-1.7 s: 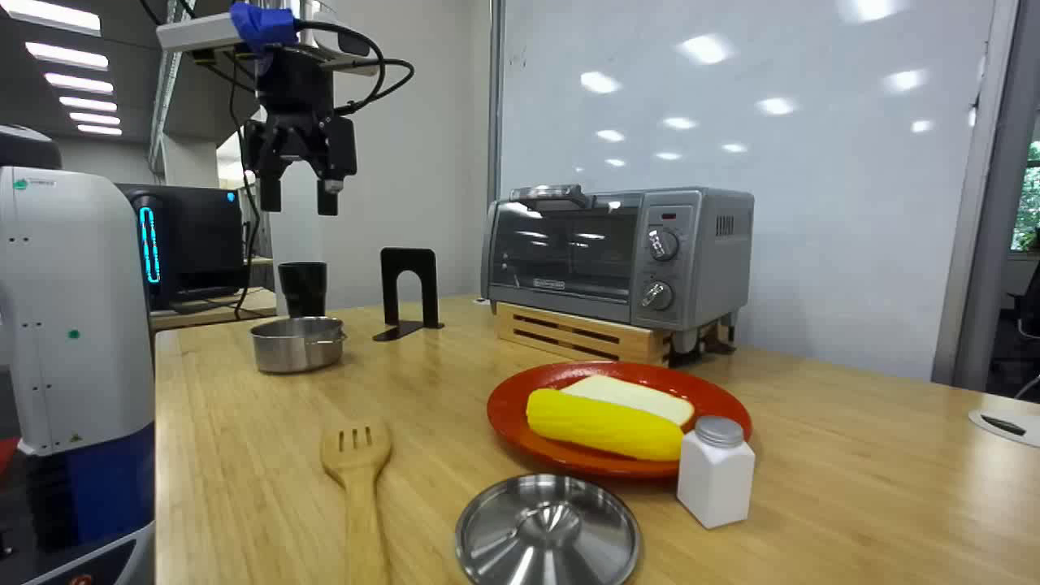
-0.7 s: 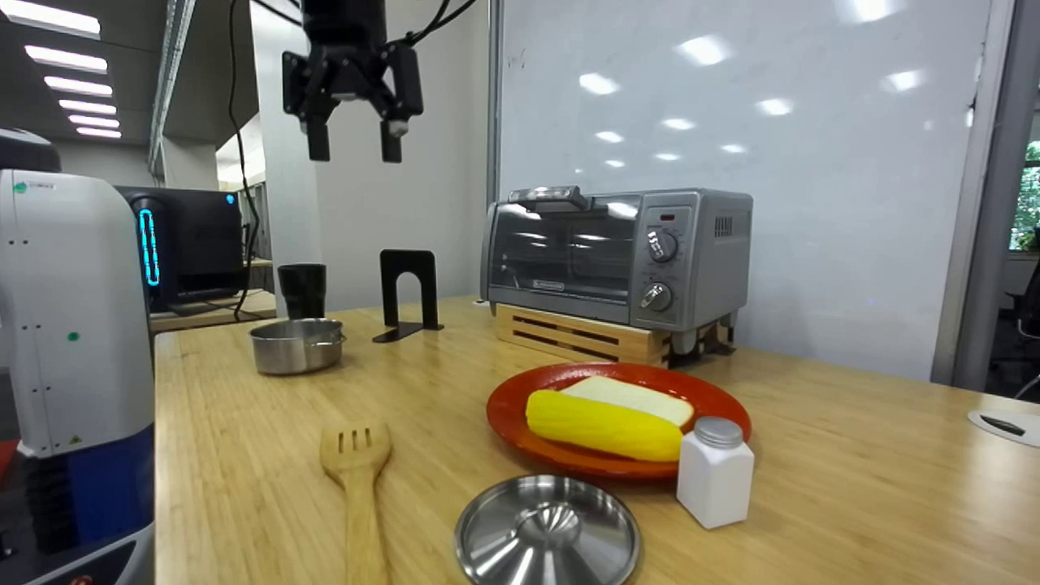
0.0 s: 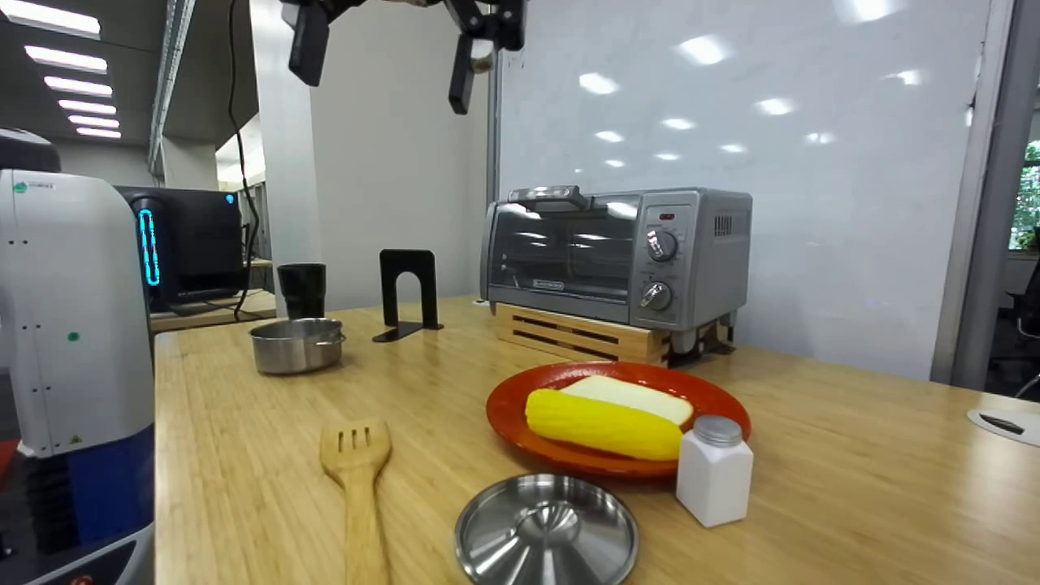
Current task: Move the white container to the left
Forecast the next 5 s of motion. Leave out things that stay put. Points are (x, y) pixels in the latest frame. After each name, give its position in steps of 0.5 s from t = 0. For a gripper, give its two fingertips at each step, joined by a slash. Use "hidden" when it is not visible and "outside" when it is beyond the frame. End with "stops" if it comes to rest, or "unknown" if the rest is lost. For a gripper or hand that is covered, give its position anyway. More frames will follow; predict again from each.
gripper: (457, 106)/(315, 80) (503, 127)/(366, 100) (507, 132)/(370, 105) (574, 188)/(433, 157) (705, 236)/(580, 223) (764, 285)/(647, 292) (759, 293)/(643, 299) (768, 347)/(655, 349) (770, 402)/(669, 406) (783, 439)/(686, 450) (772, 463)/(696, 475)

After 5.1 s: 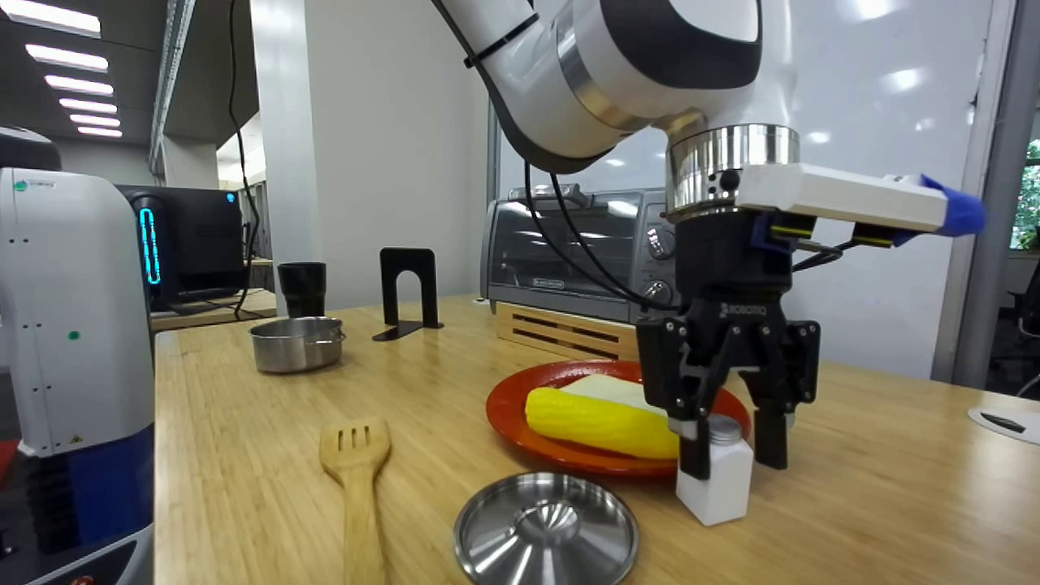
white salt shaker with silver cap: (715, 471) (727, 434) (640, 265) (515, 228) (470, 280) (450, 305) (431, 330) (421, 347) (414, 360) stops
gripper: (769, 466)/(700, 478) (768, 446)/(729, 454) (670, 272)/(629, 274) (534, 235)/(503, 232) (482, 284)/(456, 281) (449, 320)/(425, 318) (434, 338)/(411, 337) (444, 336)/(408, 335) (448, 323)/(392, 323) (431, 288)/(370, 292) (425, 256)/(353, 265)

